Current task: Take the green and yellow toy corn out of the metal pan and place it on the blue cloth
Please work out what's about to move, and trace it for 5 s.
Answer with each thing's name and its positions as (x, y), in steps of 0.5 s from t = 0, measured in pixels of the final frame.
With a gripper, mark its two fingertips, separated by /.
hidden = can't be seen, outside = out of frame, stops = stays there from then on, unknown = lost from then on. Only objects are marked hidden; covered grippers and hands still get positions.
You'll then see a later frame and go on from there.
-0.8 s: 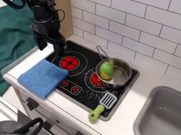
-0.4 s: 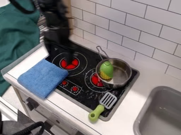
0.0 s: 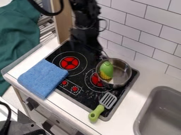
green and yellow toy corn: (106, 70) (106, 70) (107, 70) (108, 71) (109, 72) (109, 72) (110, 71) stops
black robot gripper: (76, 53)/(94, 62) (88, 50)/(105, 60) (97, 51)/(111, 62) (99, 59)/(113, 69) (102, 66)/(114, 75) (105, 64)/(113, 71) (104, 59)/(109, 63) (101, 57)/(111, 65) (100, 60)/(115, 71) (101, 63)/(116, 74) (102, 65)/(115, 75)

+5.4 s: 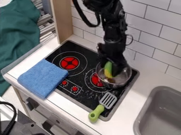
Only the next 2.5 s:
green and yellow toy corn: (110, 69) (81, 54) (57, 49) (43, 58) (43, 61) (44, 62)
blue cloth: (43, 78) (43, 78) (43, 79) (43, 79) (43, 81) (44, 83)
black robot gripper: (102, 67)/(115, 76) (73, 52)/(87, 60) (48, 48)/(62, 54) (33, 59)/(47, 63) (34, 61)/(48, 65) (34, 60)/(50, 65)

